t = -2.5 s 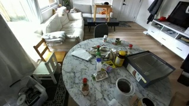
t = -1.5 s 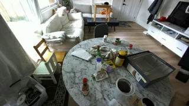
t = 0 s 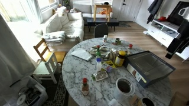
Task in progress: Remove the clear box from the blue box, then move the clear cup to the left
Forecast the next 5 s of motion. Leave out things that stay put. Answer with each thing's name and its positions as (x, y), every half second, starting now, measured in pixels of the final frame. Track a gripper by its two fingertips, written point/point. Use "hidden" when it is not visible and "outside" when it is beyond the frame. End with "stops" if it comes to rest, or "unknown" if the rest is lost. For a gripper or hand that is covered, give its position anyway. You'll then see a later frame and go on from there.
clear plastic box: (147, 65) (147, 65) (147, 65) (147, 65) (147, 65) (147, 65) (147, 65) (147, 65) (147, 65) (148, 63) (149, 61)
gripper: (177, 52)/(168, 58) (163, 53)/(154, 57) (154, 58)/(146, 63) (153, 61)/(145, 66) (152, 61)/(144, 65) (147, 61)/(140, 64) (144, 64)/(139, 66) (140, 66)/(139, 67) (140, 66)/(140, 66) (141, 64)/(141, 64) (144, 61)/(144, 61)

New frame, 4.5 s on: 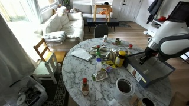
clear plastic box: (148, 64) (149, 61) (150, 59) (149, 55) (145, 55) (143, 55) (141, 56) (138, 58) (132, 59) (128, 61) (124, 63)
gripper: (141, 64)/(141, 64) (144, 61)/(144, 61) (147, 58)/(146, 58) (145, 52)/(145, 53) (138, 50)/(138, 50) (138, 51)/(137, 51) (136, 52)/(135, 52) (130, 51)/(130, 51) (121, 52)/(120, 52) (114, 54)/(113, 54) (112, 55)/(111, 55)

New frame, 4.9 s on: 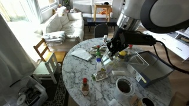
clear plastic box: (124, 63) (121, 61) (123, 65) (125, 69) (128, 72) (130, 75) (129, 75) (128, 76) stops
blue shoe box: (149, 68) (149, 68) (149, 68) (149, 68) (151, 68) (152, 68) stops
clear plastic cup: (124, 90) (124, 90) (124, 90) (124, 90) (126, 92) (128, 93) stops
gripper: (112, 55)/(111, 56) (110, 55)/(109, 55) (111, 58)/(110, 58) (112, 63)/(111, 63) (114, 67)/(113, 67) (117, 69)/(116, 69) (117, 71)/(116, 71) (115, 72)/(114, 72) (115, 72)/(114, 73) (113, 73)/(113, 73) (114, 73)/(111, 73)

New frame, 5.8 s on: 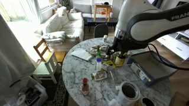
clear plastic cup: (128, 93) (128, 93) (128, 93) (128, 93) (128, 93) (129, 94) (131, 94) (133, 92) (136, 88) (132, 80) (124, 70)
gripper: (120, 56)/(109, 58) (122, 59)/(110, 60) (122, 73)/(109, 72) (128, 82)/(115, 81) (128, 87)/(116, 86) (125, 90)/(121, 90) (124, 90)/(123, 90) (126, 90)/(125, 90) (130, 87)/(128, 87) (128, 76)/(126, 76) (119, 65)/(118, 66)

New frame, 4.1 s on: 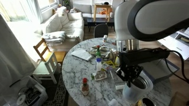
clear plastic cup: (137, 87) (130, 77) (123, 67) (112, 67) (101, 69) (90, 71) (87, 74) (87, 75) stops
gripper: (131, 85)/(129, 86) (124, 70)/(123, 70) (119, 65)/(118, 66) (107, 63)/(106, 64) (95, 65)/(95, 66) (89, 70)/(89, 71) (87, 73)/(87, 74) (89, 73)/(88, 75) (90, 68)/(86, 76) (91, 60)/(84, 69) (101, 49)/(92, 56)

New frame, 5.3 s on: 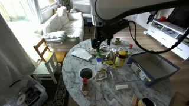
blue shoe box: (152, 68) (152, 68) (152, 68) (152, 68) (152, 68) (152, 68) (153, 68) (156, 68) (161, 68) (163, 66) (164, 63)
gripper: (109, 45)/(99, 51) (114, 44)/(104, 49) (118, 45)/(108, 49) (133, 50)/(123, 53) (140, 55)/(130, 57) (139, 58)/(130, 60) (137, 60)/(132, 60) (136, 60)/(135, 60) (140, 57)/(140, 57) (145, 53)/(144, 53) (141, 49)/(141, 50)

